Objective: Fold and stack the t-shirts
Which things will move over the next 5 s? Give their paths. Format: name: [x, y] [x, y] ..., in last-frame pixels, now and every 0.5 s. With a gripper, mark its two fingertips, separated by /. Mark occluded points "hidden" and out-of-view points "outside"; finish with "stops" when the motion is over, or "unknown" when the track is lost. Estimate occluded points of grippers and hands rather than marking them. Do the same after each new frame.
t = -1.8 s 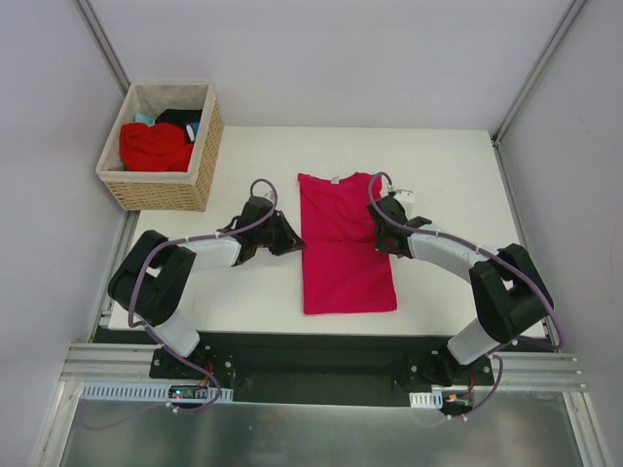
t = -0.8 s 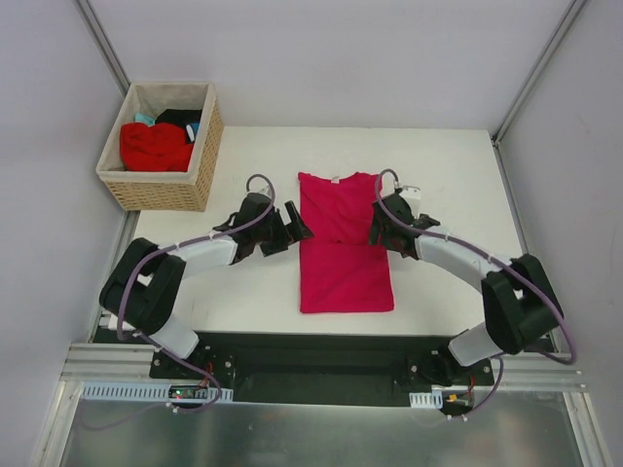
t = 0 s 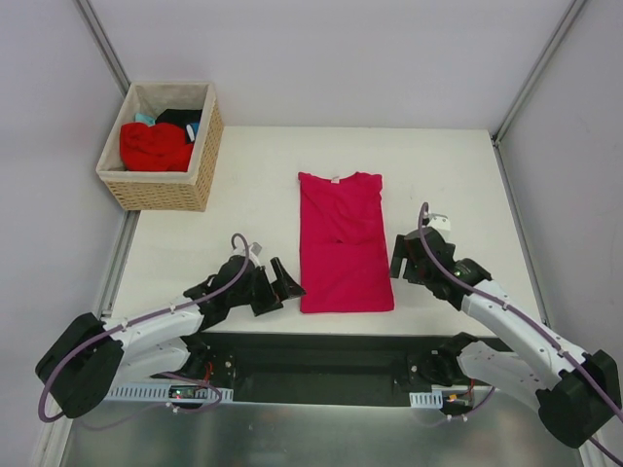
robot's left gripper: [282, 304]/[305, 292] [300, 307]/[317, 293] [307, 309]/[321, 295] [311, 312]/[313, 310] stops
robot's right gripper: [395, 266]/[425, 271] [396, 269]/[428, 272] [399, 269]/[430, 273] [399, 269]/[430, 273] [393, 285]/[422, 290] [384, 287]/[411, 293] [384, 302]/[407, 314] [385, 294]/[405, 306] [387, 292]/[400, 301] [386, 294]/[396, 301] [386, 300]/[390, 303]

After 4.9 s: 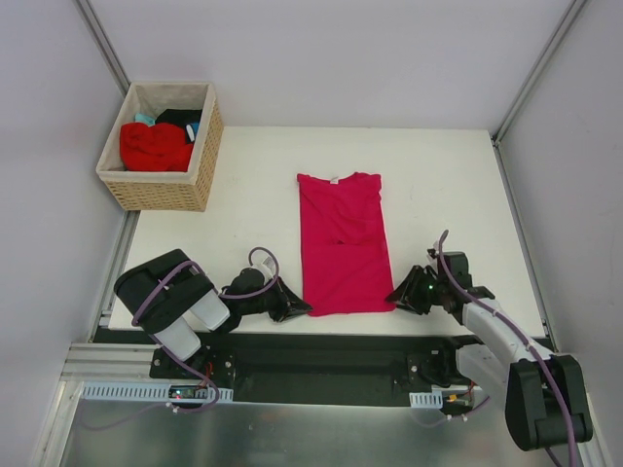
magenta t-shirt: [345, 245] [346, 242] [348, 230] [348, 216] [348, 205] [345, 197] [347, 190] stops
robot's left gripper: [309, 307]/[310, 307] [309, 307]/[309, 306] [308, 275]/[308, 275] [313, 233]/[313, 233] [319, 193]/[319, 193] [311, 172]/[311, 171] [319, 160]/[319, 159] [300, 165]/[314, 148] [330, 161]/[345, 148] [321, 194]/[337, 179] [320, 199]/[334, 184]
robot's right gripper: [386, 299]/[391, 303] [389, 303]/[389, 303] [390, 276]/[390, 276] [389, 241]/[389, 241] [382, 209]/[382, 209] [385, 183]/[385, 183] [385, 176]/[385, 176] [382, 161]/[404, 172] [366, 161]/[391, 171] [368, 181]/[393, 191] [366, 183]/[390, 193]

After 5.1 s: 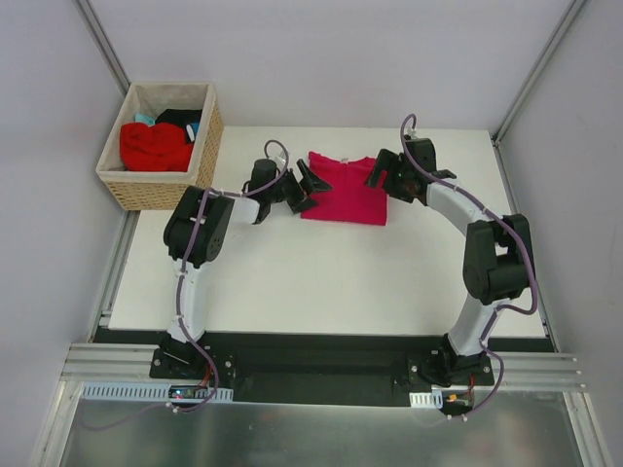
magenta t-shirt: [347, 190] [338, 202] [335, 207] [333, 211] [331, 223] [335, 249] [334, 265] stops
robot's left gripper: [318, 204]/[332, 189] [311, 220]/[325, 205] [310, 220]/[324, 205] [309, 223]/[323, 208] [301, 245]/[316, 231] [303, 276]/[317, 265] [298, 281]/[317, 271] [302, 253]/[326, 244] [297, 247]/[320, 236] [284, 237]/[311, 227] [255, 248]/[287, 244]
robot's right gripper: [366, 183]/[390, 193] [345, 201]/[368, 210] [340, 204]/[364, 212] [343, 213]/[366, 222] [339, 234]/[361, 241] [344, 273]/[368, 278] [352, 286]/[381, 288] [345, 235]/[376, 237] [351, 228]/[380, 230] [356, 221]/[387, 222] [376, 233]/[407, 228]

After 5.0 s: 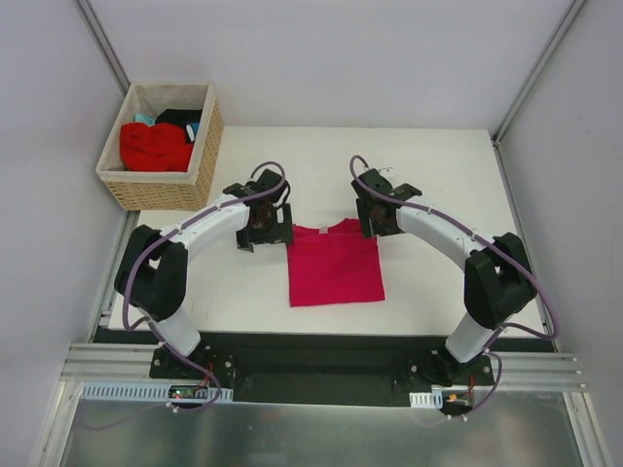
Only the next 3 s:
robot's left gripper: [255, 249]/[288, 246] [262, 254]/[294, 252] [261, 247]/[294, 245] [262, 241]/[294, 237] [263, 241]/[295, 238] [260, 242]/[291, 237] [259, 239]/[289, 233]

